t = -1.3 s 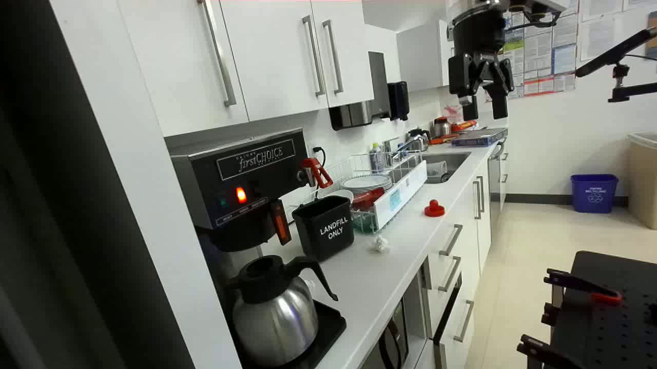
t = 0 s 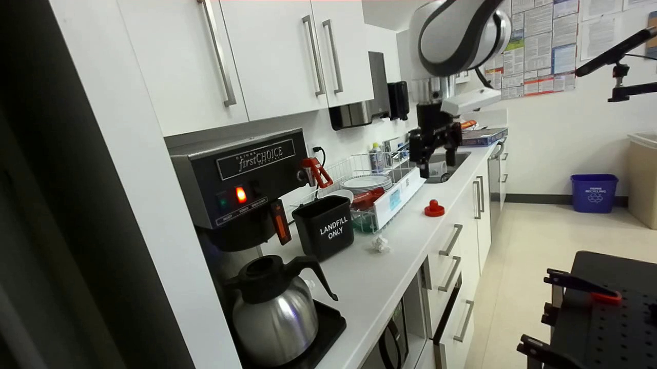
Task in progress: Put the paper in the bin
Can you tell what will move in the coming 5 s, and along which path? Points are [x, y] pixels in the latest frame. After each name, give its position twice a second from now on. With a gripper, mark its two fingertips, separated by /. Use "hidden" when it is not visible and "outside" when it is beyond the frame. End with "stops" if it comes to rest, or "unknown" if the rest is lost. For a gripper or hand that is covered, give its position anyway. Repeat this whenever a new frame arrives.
crumpled white paper: [380, 244] [380, 244] [380, 244] [380, 244] [380, 244] [380, 244] [381, 242] [381, 241] [376, 228] [363, 201] [355, 187]
gripper: [449, 166]/[425, 177] [443, 189]/[420, 203] [438, 189]/[415, 203] [416, 204]/[392, 213] [402, 217]/[379, 227] [394, 228]/[371, 239] [390, 236]/[374, 244] [385, 241]/[382, 243] [380, 229]/[378, 230] [367, 196]/[365, 197] [353, 183]/[351, 183]

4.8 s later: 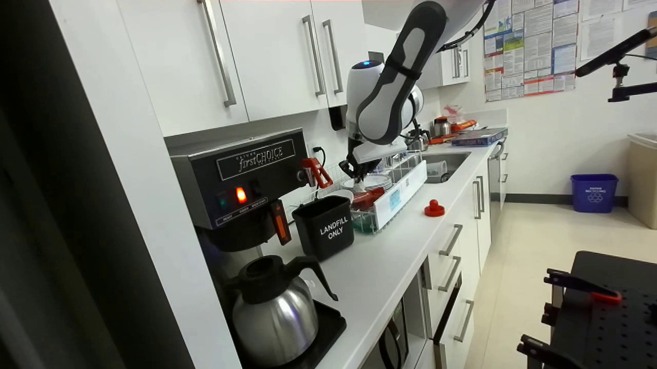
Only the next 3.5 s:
crumpled white paper: [358, 186] [350, 189] [341, 192] [332, 195] [321, 193] hidden hidden hidden
gripper: [360, 184]/[358, 184] [344, 187]/[342, 187] [336, 186]/[334, 187] [331, 192]/[330, 192] [322, 190]/[321, 190] [324, 192]/[315, 195] [331, 191]/[309, 195] [337, 183]/[314, 187]

